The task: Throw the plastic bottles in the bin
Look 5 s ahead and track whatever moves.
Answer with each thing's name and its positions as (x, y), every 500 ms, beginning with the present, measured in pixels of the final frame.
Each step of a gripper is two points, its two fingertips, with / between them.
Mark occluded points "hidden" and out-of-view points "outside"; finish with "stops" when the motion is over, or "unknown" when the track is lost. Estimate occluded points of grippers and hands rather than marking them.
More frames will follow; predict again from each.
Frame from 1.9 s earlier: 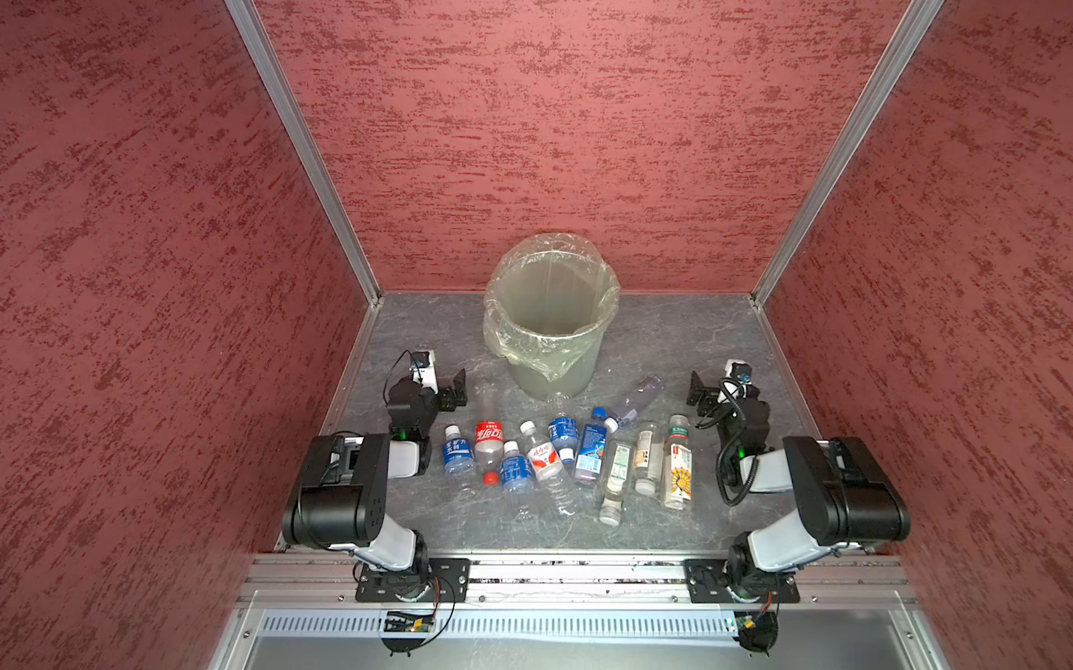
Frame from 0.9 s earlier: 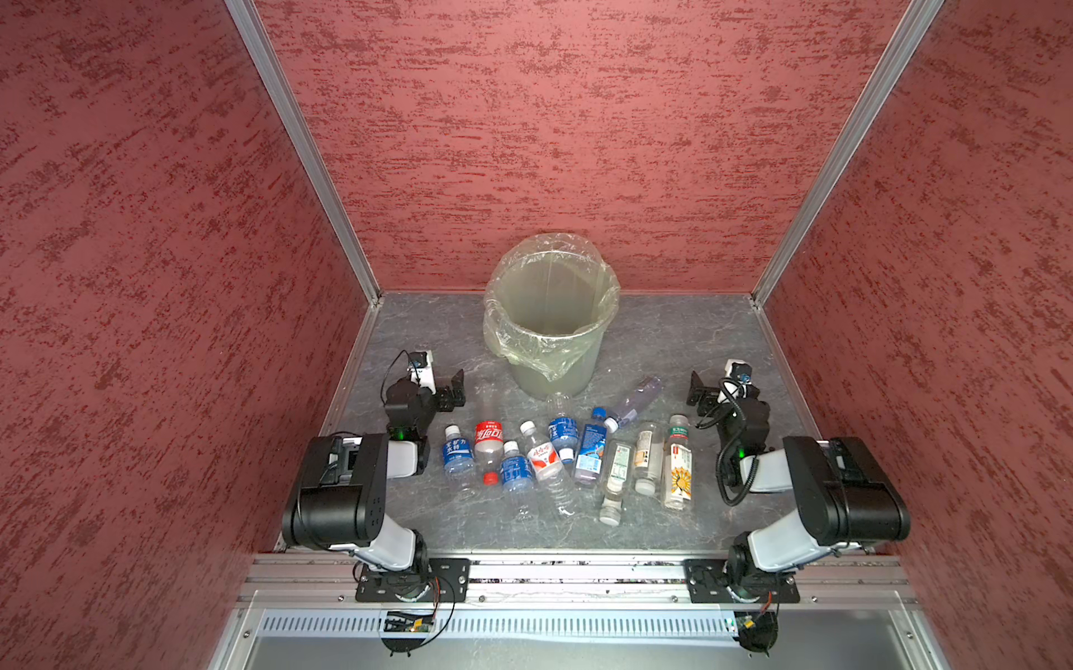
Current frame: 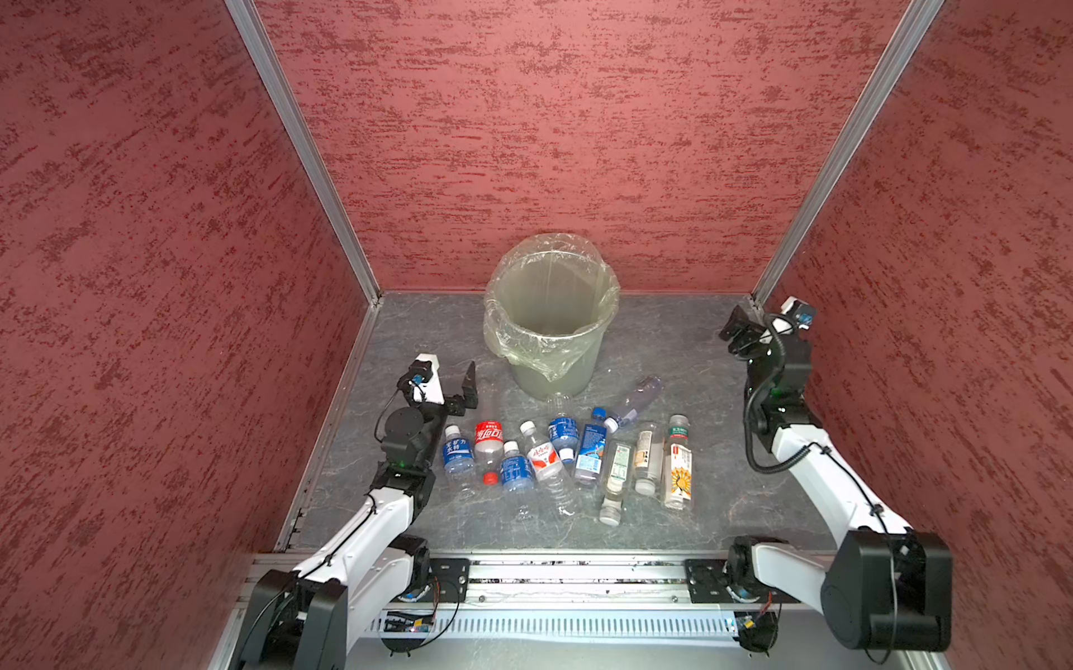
robot's left gripper: (428, 359)/(472, 363) (428, 356)/(472, 346) (424, 399)/(465, 386) (434, 443)/(468, 429) (440, 470)/(475, 455) (444, 478)/(479, 464) (444, 479)/(477, 465) (445, 481)/(477, 467) (445, 482)/(476, 468) (451, 480)/(476, 468) (450, 473)/(474, 461)
robot's right gripper: (737, 308)/(779, 326) (723, 320)/(765, 341) (673, 371)/(714, 382) (659, 404)/(701, 412) (662, 421)/(706, 430) (673, 419)/(718, 430) (668, 423)/(713, 431) (666, 421)/(709, 429) stops

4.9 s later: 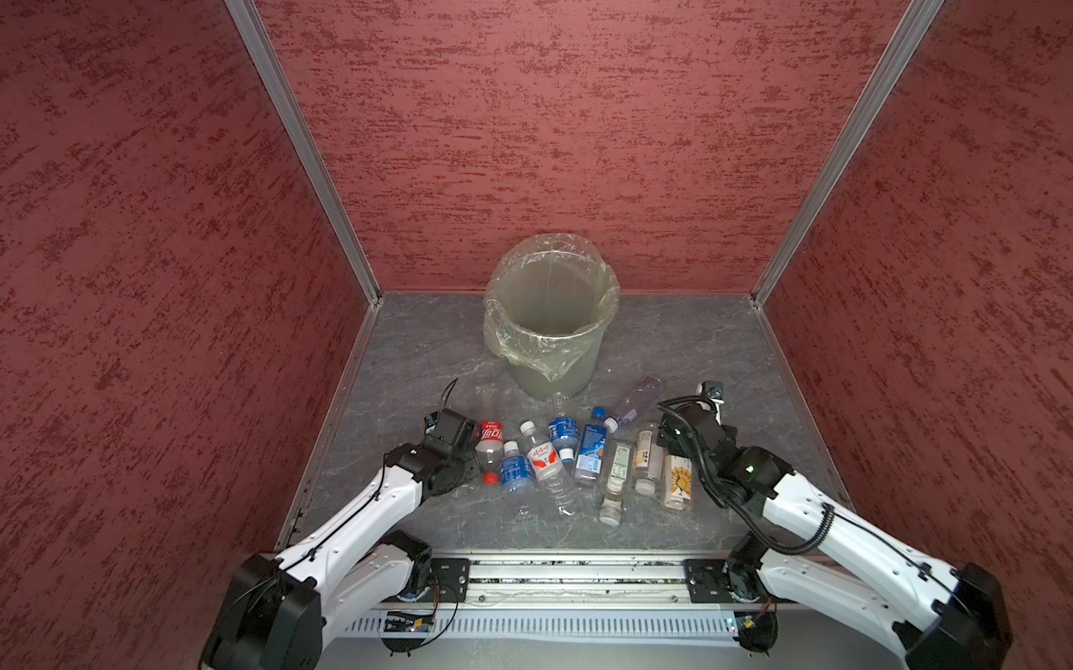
small blue-label water bottle: (456, 457) (449, 437) (453, 425) (458, 385) (515, 295) hidden hidden hidden hidden hidden hidden
robot's left gripper: (451, 475)/(475, 463) (446, 458)/(469, 447) (452, 441)/(474, 435) (458, 397)/(482, 396) (509, 253)/(548, 247) (475, 280)/(514, 273) (477, 349)/(514, 345) (478, 403)/(515, 401) (481, 435)/(516, 432) (481, 444)/(515, 443) (481, 443)/(515, 445)
robot's right gripper: (664, 418)/(708, 426) (663, 416)/(707, 423) (661, 415)/(706, 423) (662, 414)/(707, 422) (661, 413)/(705, 422) (663, 417)/(707, 426) (662, 425)/(707, 433) (661, 432)/(705, 440) (661, 448)/(701, 457) (662, 456)/(699, 465) (660, 462)/(698, 471)

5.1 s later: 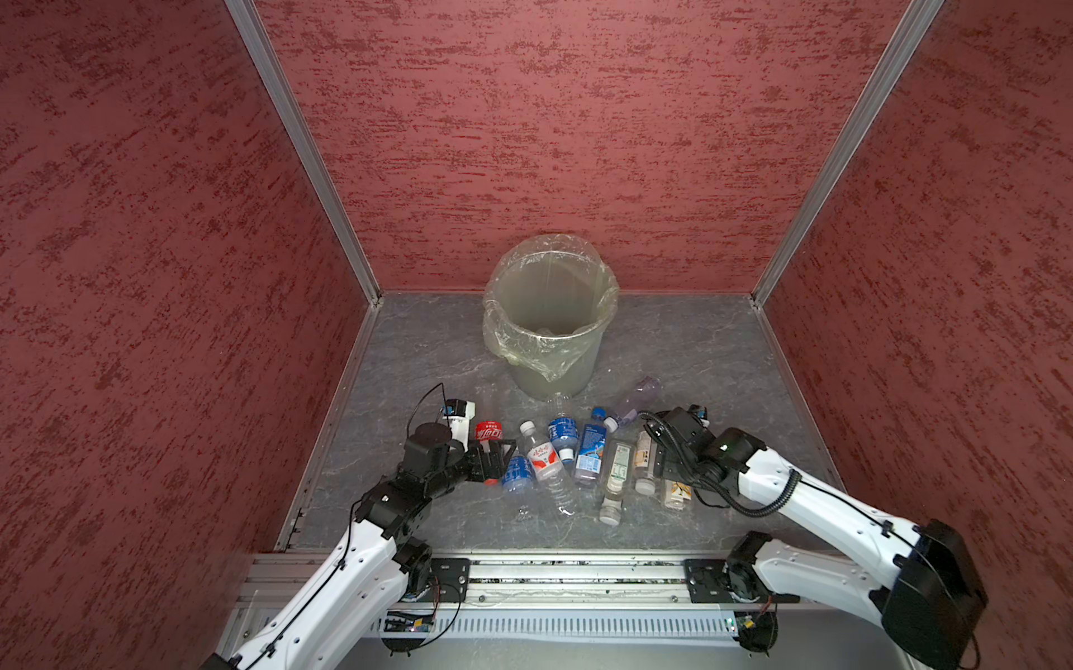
orange-label tea bottle: (677, 464) (677, 464) (676, 464) (674, 462) (674, 462) (675, 462) (681, 455) (682, 432) (668, 391) (626, 350) (555, 300)
robot's right gripper: (660, 463)/(698, 471) (660, 463)/(694, 472) (662, 467)/(691, 475) (660, 467)/(688, 475) (656, 469)/(684, 478) (658, 472)/(682, 479) (664, 467)/(687, 475) (666, 443)/(689, 449) (643, 400)/(666, 399) (622, 351)/(646, 346) (551, 236)/(597, 231)

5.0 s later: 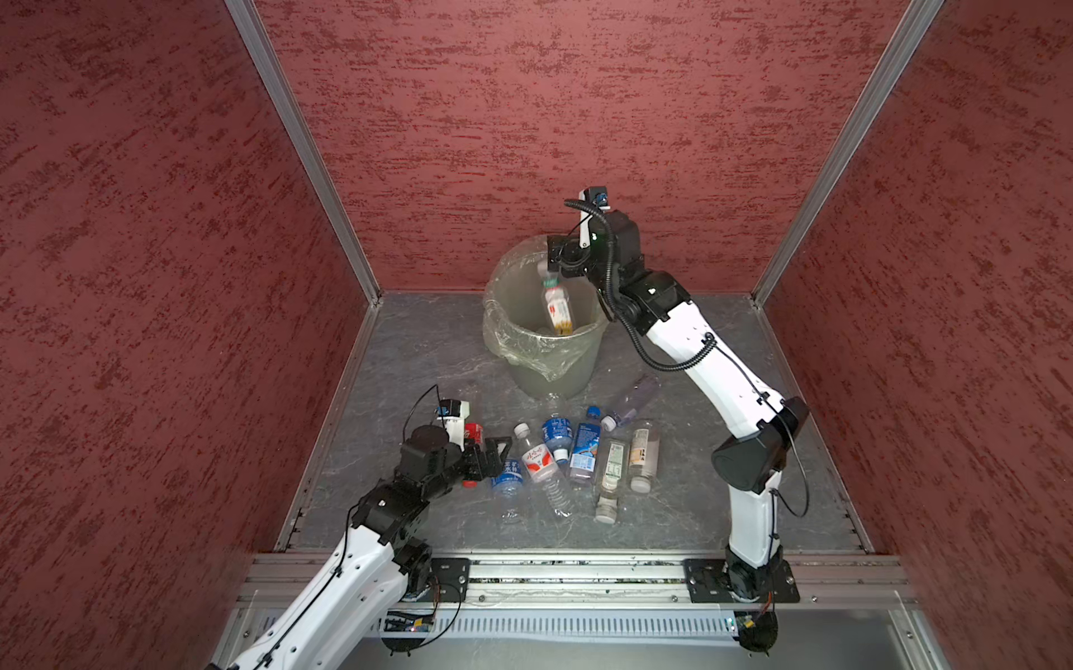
orange-label tea bottle: (555, 300) (542, 333) stops
robot's left gripper: (476, 441)/(511, 441) (472, 442)/(507, 440) (466, 443)/(503, 437) (459, 431)/(498, 423) (456, 427)/(496, 418) (452, 426)/(493, 415) (448, 431)/(489, 419) (451, 435)/(490, 424) (455, 429)/(486, 420) stops
robot's right gripper: (552, 236)/(597, 231) (577, 236)/(626, 231) (601, 278)/(650, 274) (626, 332)/(673, 328) (650, 378)/(695, 377) (664, 409)/(708, 413) stops

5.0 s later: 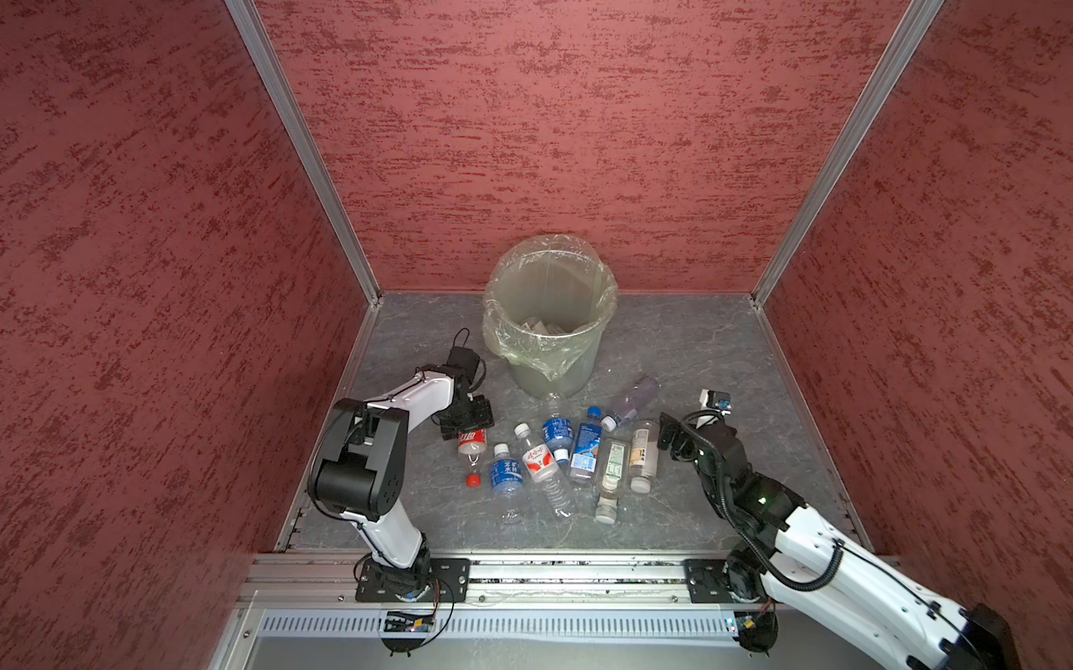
red-capped cola bottle: (471, 434) (470, 432) (466, 424) (459, 419) (450, 413) (433, 410) (462, 389) (504, 362) (545, 335) (553, 330) (553, 330)
robot's left gripper: (461, 434)/(489, 426) (466, 431)/(487, 425) (463, 419)/(483, 413) (453, 408)/(474, 402) (442, 401)/(463, 397) (428, 403)/(450, 399) (441, 362)/(464, 360) (507, 220)/(553, 215) (481, 234)/(527, 228) (473, 289)/(518, 286) (465, 340)/(508, 336)

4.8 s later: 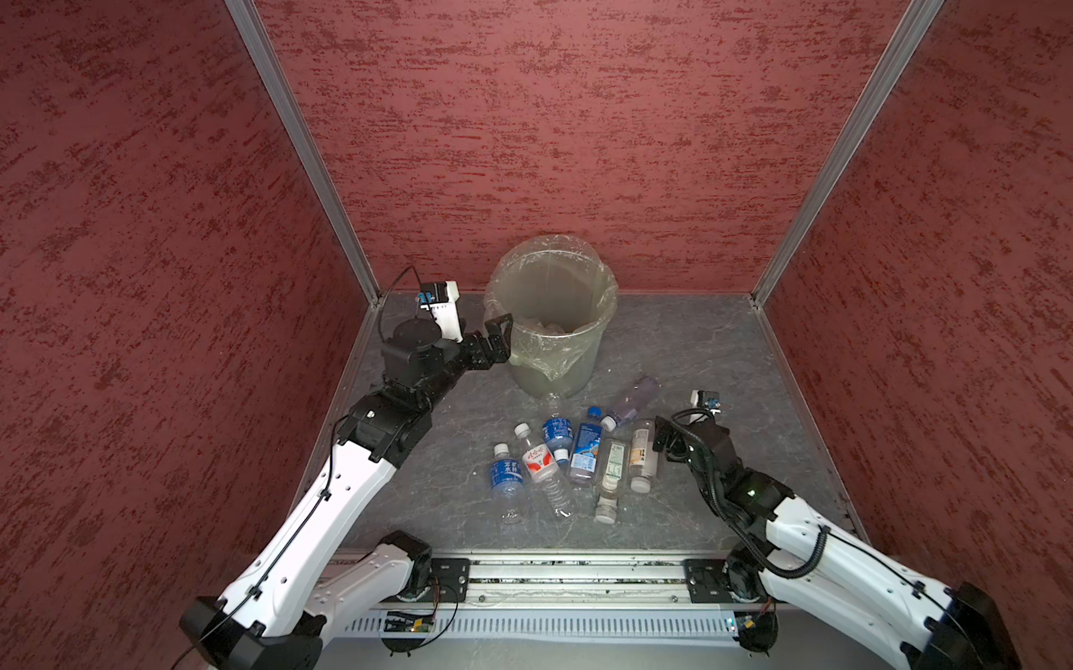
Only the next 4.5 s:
robot's left gripper: (466, 320)/(510, 317) (463, 370)/(505, 366) (469, 412)/(506, 406) (460, 427)/(493, 418) (462, 440)/(495, 430) stops
robot's right gripper: (657, 419)/(699, 423) (625, 404)/(665, 400) (552, 447)/(590, 424) (533, 471)/(563, 447) (531, 482)/(555, 460) (535, 488)/(557, 467) (530, 487)/(552, 467) (530, 488)/(552, 469) (532, 487)/(550, 472) (534, 479)/(551, 465)

